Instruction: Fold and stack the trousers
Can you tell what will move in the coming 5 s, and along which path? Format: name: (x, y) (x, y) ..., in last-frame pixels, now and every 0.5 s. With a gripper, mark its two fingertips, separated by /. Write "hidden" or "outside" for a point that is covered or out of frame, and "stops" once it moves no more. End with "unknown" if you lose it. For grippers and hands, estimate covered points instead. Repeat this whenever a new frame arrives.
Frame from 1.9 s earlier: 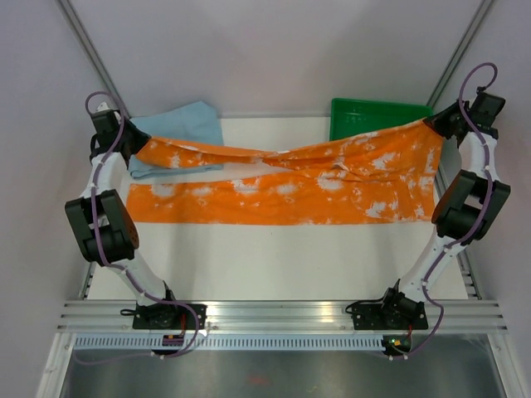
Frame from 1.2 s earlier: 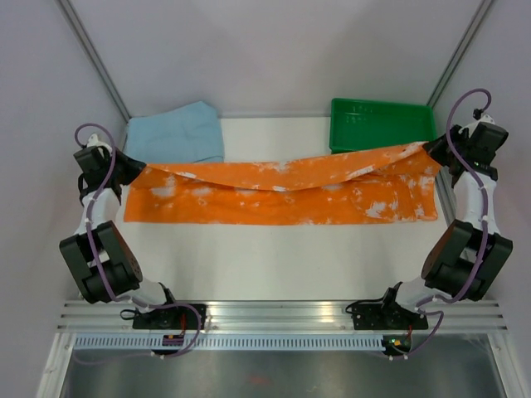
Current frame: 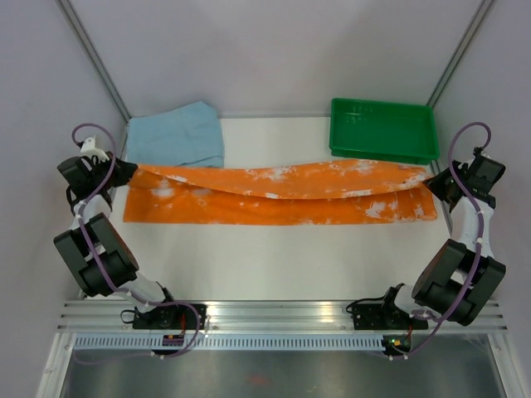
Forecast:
robot's left gripper: (135, 165)/(135, 165) (135, 183)/(135, 183) (138, 198)/(138, 198) (137, 205)/(139, 203) (132, 207)/(149, 190) (156, 226)/(170, 205) (146, 225)/(153, 201) (152, 211)/(155, 195) (155, 208)/(155, 208) (153, 226)/(153, 226) (128, 211)/(141, 188)
robot's right gripper: (426, 182)/(426, 182) (422, 195)/(422, 195) (423, 219)/(423, 219) (415, 219)/(427, 237) (361, 184)/(385, 195) (352, 176)/(375, 186) (326, 183)/(347, 188) (323, 184)/(344, 190) stops

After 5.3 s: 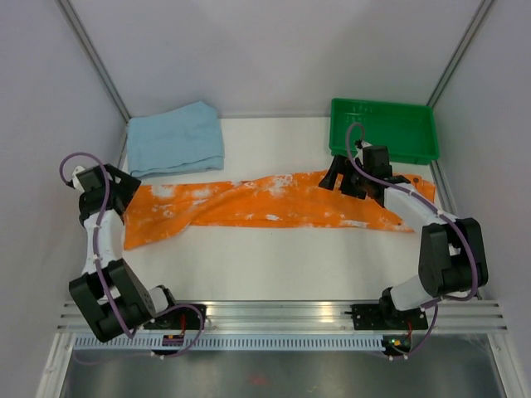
robot's left gripper: (122, 206)/(136, 182) (139, 225)/(150, 204) (136, 218)/(143, 203) (137, 212)/(137, 212) (128, 210)/(138, 194) (126, 207)/(136, 195) (132, 205)/(132, 205) (129, 193)/(129, 193) (121, 167)/(121, 167) (117, 180)/(126, 171) (102, 178)/(119, 160)
robot's right gripper: (320, 185)/(341, 191) (317, 183)/(338, 190) (316, 180)/(337, 188) (316, 181)/(336, 189) (315, 181)/(336, 189) (316, 182)/(336, 191) (316, 182)/(336, 191) (316, 182)/(336, 191) (316, 182)/(336, 191) (317, 181)/(338, 189) (332, 175)/(357, 179)

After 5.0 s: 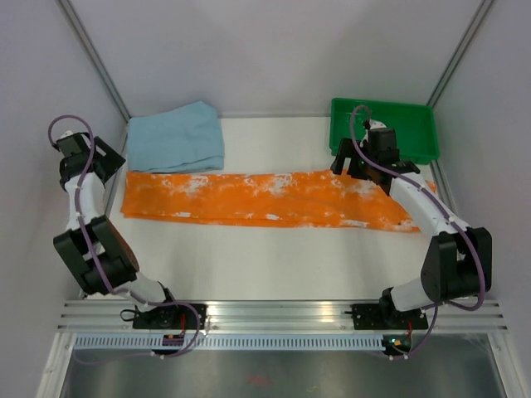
robot's left gripper: (103, 181)/(121, 162) (149, 201)/(162, 186) (158, 209)/(171, 194) (143, 216)/(156, 195) (128, 223)/(134, 199) (123, 218)/(127, 198) (129, 208)/(129, 206) (126, 205)/(126, 205) (121, 184)/(121, 184) (105, 182)/(105, 182) (109, 175)/(109, 175)
robot's right gripper: (332, 168)/(357, 172) (334, 215)/(343, 216) (338, 224)/(346, 224) (328, 189)/(353, 193) (344, 178)/(368, 188) (344, 176)/(368, 188) (355, 170)/(379, 183) (356, 171)/(381, 184) (338, 167)/(360, 177) (295, 193)/(296, 193) (232, 204)/(232, 204)

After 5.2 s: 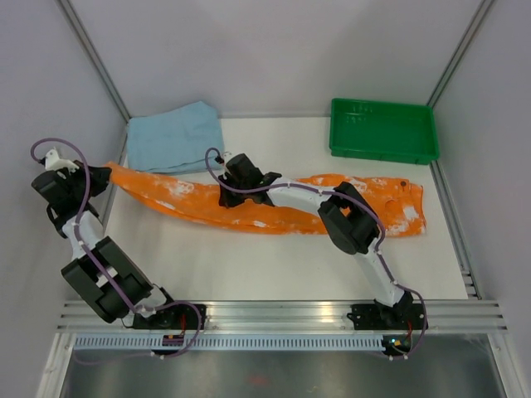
orange tie-dye trousers: (279, 205) (280, 205) (281, 206) (284, 207) (293, 207) (303, 207) (307, 208) stops
robot's left gripper: (108, 169)/(108, 169) (116, 145)/(116, 145) (134, 155)/(134, 155) (147, 155)/(147, 155) (182, 158)/(182, 158) (237, 182)/(237, 182) (274, 194)/(274, 194) (297, 194)/(297, 194) (292, 213)/(306, 214) (268, 186)/(288, 182) (199, 208)/(214, 195)
robot's right gripper: (221, 203)/(221, 203) (204, 212)/(204, 212) (201, 213)/(201, 213) (199, 215)/(199, 215) (303, 108)/(306, 109) (341, 140)/(364, 151) (341, 160)/(365, 170) (342, 168)/(366, 179) (339, 175)/(363, 185) (322, 188)/(343, 193) (291, 206)/(311, 206)

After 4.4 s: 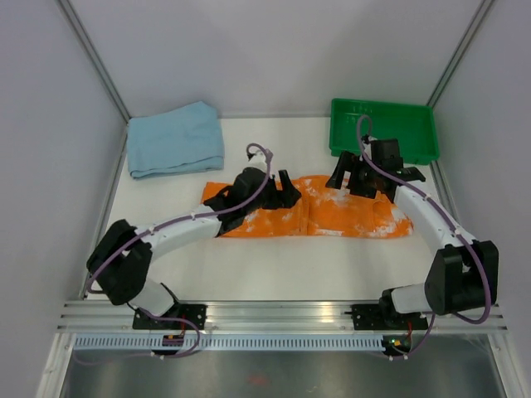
robot's left gripper: (278, 193)/(299, 193) (202, 205)/(218, 192) (193, 212)/(209, 198) (188, 214)/(204, 200) (192, 212)/(209, 200) (200, 211)/(217, 204) (211, 200)/(211, 200) (207, 191)/(207, 191) (208, 192)/(208, 192) (207, 186)/(207, 186) (209, 185)/(209, 185)
robot's right gripper: (327, 185)/(349, 191) (292, 206)/(311, 206) (300, 202)/(300, 202) (295, 193)/(295, 193) (289, 190)/(303, 189) (288, 179)/(312, 178) (288, 188)/(313, 188) (285, 199)/(305, 200) (296, 210)/(296, 210) (299, 206)/(299, 206) (291, 197)/(305, 199)

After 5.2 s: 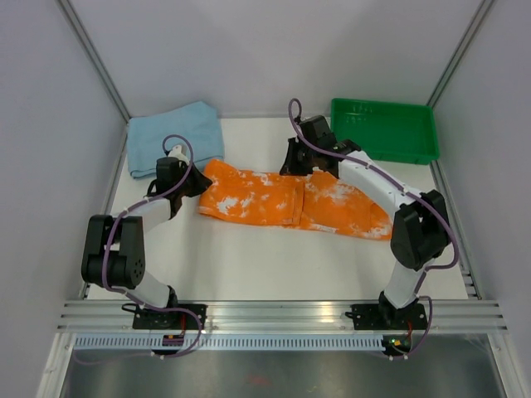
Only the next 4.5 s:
orange tie-dye trousers: (305, 201) (305, 201) (296, 199) (276, 198) (255, 194) (253, 190) (269, 190) (287, 196) stops
robot's left gripper: (210, 181)/(210, 181) (210, 180)/(210, 180) (208, 173)/(208, 173) (177, 173)/(177, 173) (161, 157)/(161, 157) (178, 144)/(178, 144) (233, 140)/(233, 140) (299, 159)/(299, 159) (319, 188)/(319, 188) (315, 189)/(334, 185)
robot's right gripper: (281, 173)/(281, 173) (251, 207)/(251, 207) (271, 171)/(276, 172) (313, 197)/(328, 197) (301, 207)/(308, 207) (281, 196)/(287, 196) (328, 172)/(347, 176) (377, 159)/(402, 172) (373, 157)/(397, 170) (368, 160)/(392, 173)

